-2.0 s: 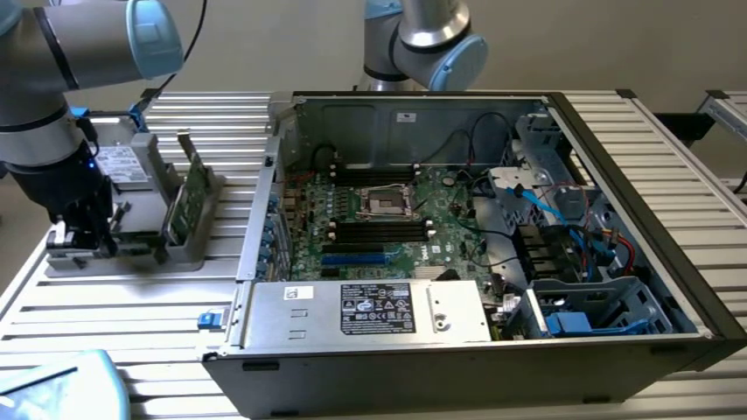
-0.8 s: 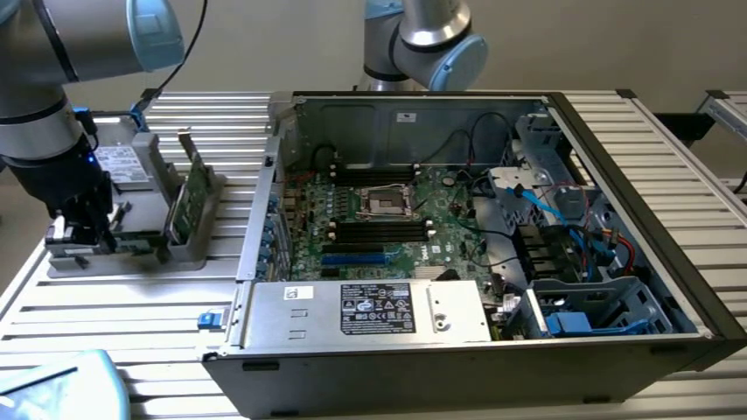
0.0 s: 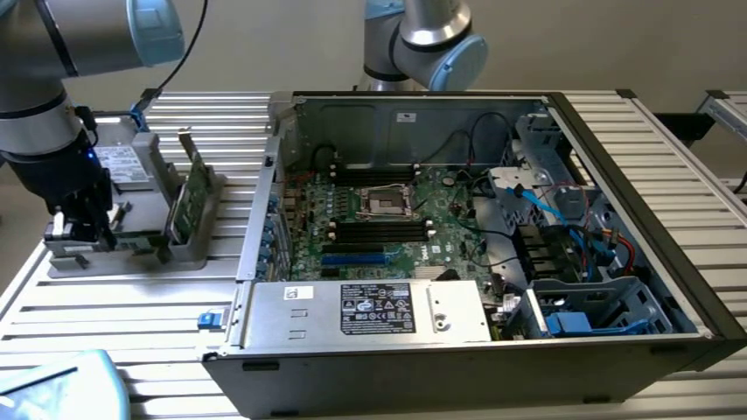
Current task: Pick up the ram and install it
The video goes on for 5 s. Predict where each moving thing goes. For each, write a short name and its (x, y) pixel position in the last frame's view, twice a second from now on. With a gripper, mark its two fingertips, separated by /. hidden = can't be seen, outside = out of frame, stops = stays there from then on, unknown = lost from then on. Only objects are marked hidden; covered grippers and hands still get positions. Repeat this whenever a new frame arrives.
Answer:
green RAM stick: (100, 244) (99, 242) (96, 239) (92, 234) (89, 228) (87, 220) (91, 213) (96, 207) (101, 199) (107, 192) (118, 186)
gripper: (105, 244)/(104, 246) (104, 242)/(103, 244) (102, 238)/(100, 241) (99, 233)/(98, 236) (97, 228)/(96, 231) (95, 219)/(94, 222) (97, 212)/(96, 214) (104, 205)/(103, 207) (109, 197)/(108, 199) (117, 190)/(116, 192) (130, 186)/(129, 188)

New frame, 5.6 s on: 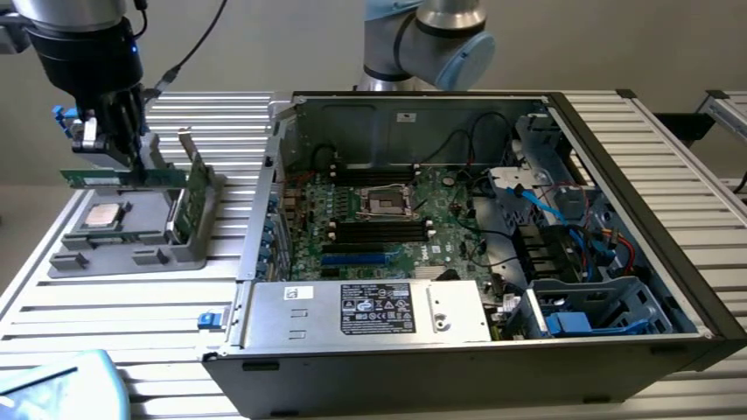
green RAM stick: (125, 178) (134, 168) (144, 159) (157, 153) (173, 147) (191, 143) (210, 141) (232, 141) (253, 140) (275, 140) (296, 140)
gripper: (137, 175)/(136, 177) (144, 165)/(143, 167) (155, 157)/(155, 160) (170, 151)/(169, 153) (186, 145)/(185, 148) (203, 141)/(202, 143) (223, 140)/(223, 142) (244, 140)/(244, 142) (265, 140)/(265, 142) (286, 139)/(286, 141) (307, 139)/(307, 141)

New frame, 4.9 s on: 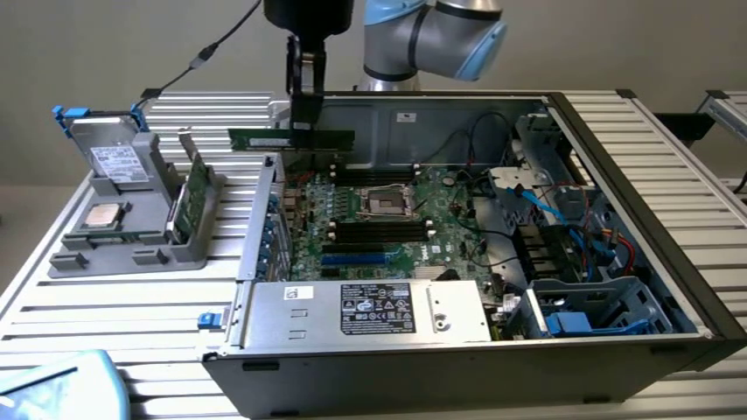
green RAM stick: (292, 140) (314, 139) (335, 139) (355, 139) (373, 138) (388, 136) (388, 139) (388, 142) (388, 144) (390, 146) (392, 148)
gripper: (303, 139)/(303, 141) (323, 139)/(323, 141) (344, 138)/(344, 141) (364, 138)/(365, 140) (384, 138)/(385, 140) (394, 136)/(395, 138) (393, 137)/(394, 139) (393, 142)/(394, 144) (393, 144)/(394, 146) (397, 146)/(397, 148) (399, 147)/(400, 149)

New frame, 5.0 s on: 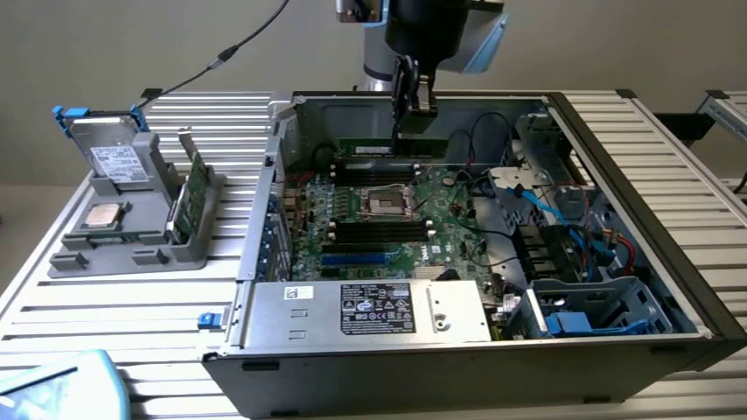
green RAM stick: (392, 148) (392, 148) (392, 148) (392, 150) (391, 151) (391, 153) (390, 158) (390, 165) (391, 174) (390, 180) (390, 186)
gripper: (399, 147)/(400, 149) (399, 148)/(399, 150) (399, 148)/(399, 150) (399, 148)/(399, 150) (399, 148)/(400, 150) (399, 153)/(399, 155) (398, 159)/(399, 161) (398, 165)/(398, 167) (398, 173)/(398, 175) (397, 180)/(398, 182) (396, 185)/(397, 187)

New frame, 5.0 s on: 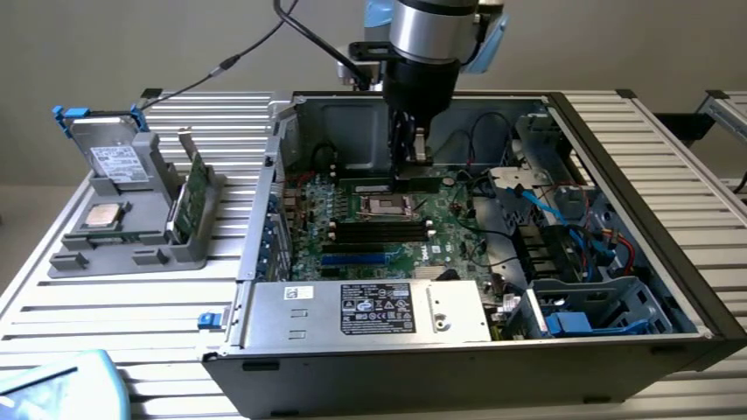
green RAM stick: (390, 186) (388, 191) (387, 196) (386, 201) (384, 206) (383, 210) (382, 214) (381, 219) stops
gripper: (396, 185)/(397, 187) (395, 190)/(395, 192) (393, 195)/(393, 197) (390, 200)/(390, 202) (388, 204)/(389, 207) (388, 209)/(388, 211) (387, 213)/(388, 215) (387, 218)/(387, 220) stops

